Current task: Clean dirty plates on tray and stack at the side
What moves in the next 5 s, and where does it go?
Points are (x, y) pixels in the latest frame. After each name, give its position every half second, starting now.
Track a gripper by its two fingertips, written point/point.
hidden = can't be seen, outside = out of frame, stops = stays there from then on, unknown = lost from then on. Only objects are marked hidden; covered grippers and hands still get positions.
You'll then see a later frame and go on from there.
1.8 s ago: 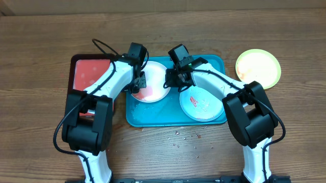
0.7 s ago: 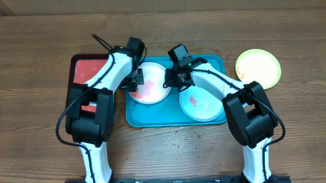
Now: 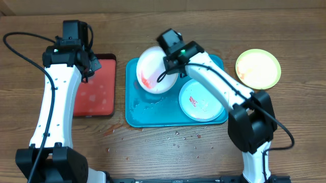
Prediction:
white plate: (157, 70) (152, 46) (168, 46) (206, 46) (249, 49) (255, 61) (258, 69) stops
light blue plate: (202, 99) (202, 99) (202, 99) (202, 99) (202, 99) (202, 99) (202, 99) (202, 99) (194, 99) (180, 99) (172, 97)
dark green and pink sponge: (89, 72) (87, 81) (88, 83) (88, 83) (89, 83) (89, 83) (90, 82) (90, 82) (91, 82) (95, 81) (101, 79)
robot's left gripper: (83, 70)/(84, 70) (82, 79)/(82, 79) (84, 80)/(84, 80) (84, 81)/(85, 80) (86, 80)/(86, 80) (86, 80)/(86, 80) (86, 80)/(86, 79) (86, 80)/(86, 79) (87, 80)/(88, 80) (93, 77)/(93, 77) (98, 76)/(99, 76)
robot's right gripper: (179, 62)/(179, 62) (169, 43)/(169, 43) (172, 49)/(172, 49) (220, 34)/(220, 34) (283, 69)/(283, 69) (269, 68)/(277, 74) (212, 79)/(221, 78) (215, 85)/(223, 81) (213, 89)/(217, 88) (191, 92)/(197, 91) (194, 96)/(198, 96)

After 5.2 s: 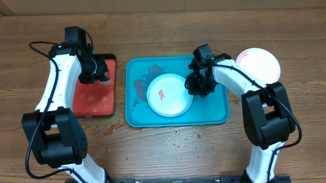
light blue plate: (170, 95) (162, 80) (162, 78) (160, 77) (160, 77) (160, 77) (161, 77) (161, 77) (159, 79) (166, 70) (161, 61)
dark green and pink sponge: (104, 79) (146, 68) (168, 83) (144, 82) (160, 76) (151, 77) (155, 77) (158, 79) (140, 75) (94, 67) (90, 83)
robot's left gripper: (103, 75)/(103, 75) (144, 68)/(144, 68) (167, 78)/(167, 78) (140, 77)/(140, 77) (162, 72)/(162, 72) (144, 73)/(144, 73) (154, 69)/(154, 69) (155, 75)/(156, 75) (135, 71)/(135, 71) (91, 64)/(91, 64) (87, 80)/(87, 80)
robot's right gripper: (193, 93)/(193, 93) (186, 83)/(186, 83) (185, 81)/(185, 81) (185, 81)/(185, 81) (185, 81)/(185, 81) (185, 81)/(185, 81) (185, 81)/(185, 81) (186, 81)/(186, 81) (184, 82)/(184, 82) (190, 68)/(190, 68) (184, 55)/(184, 55)

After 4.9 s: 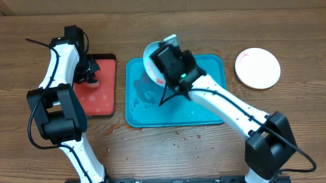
light blue plate: (160, 64) (161, 53) (166, 54) (170, 55) (217, 56) (262, 60) (260, 63) (258, 66) stops
dark green and pink sponge: (92, 82) (83, 86) (82, 85) stops
robot's left gripper: (89, 79)/(90, 79) (77, 85)/(92, 76) (80, 79)/(98, 68) (87, 80)/(106, 67) (93, 77)/(112, 66) stops
robot's right gripper: (185, 58)/(185, 58) (176, 48)/(176, 48) (177, 49)/(177, 49) (186, 50)/(186, 50) (268, 52)/(268, 52) (281, 74)/(282, 74) (271, 73)/(289, 90) (244, 89)/(268, 102) (239, 92)/(263, 104) (220, 89)/(245, 91) (227, 104)/(252, 101)

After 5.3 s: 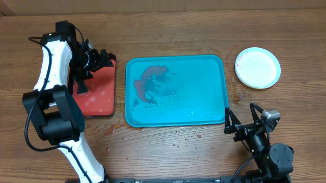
robot's left gripper: (93, 76)/(112, 66) (93, 76)/(112, 66) (93, 76)/(112, 66) (93, 76)/(112, 66) (94, 77)/(113, 66) (93, 48)/(116, 44) (99, 80)/(125, 89) (95, 93)/(123, 101) (88, 108)/(115, 107) stops
robot's right gripper: (226, 108)/(251, 103) (230, 103)/(255, 100) (237, 102)/(263, 102) stops

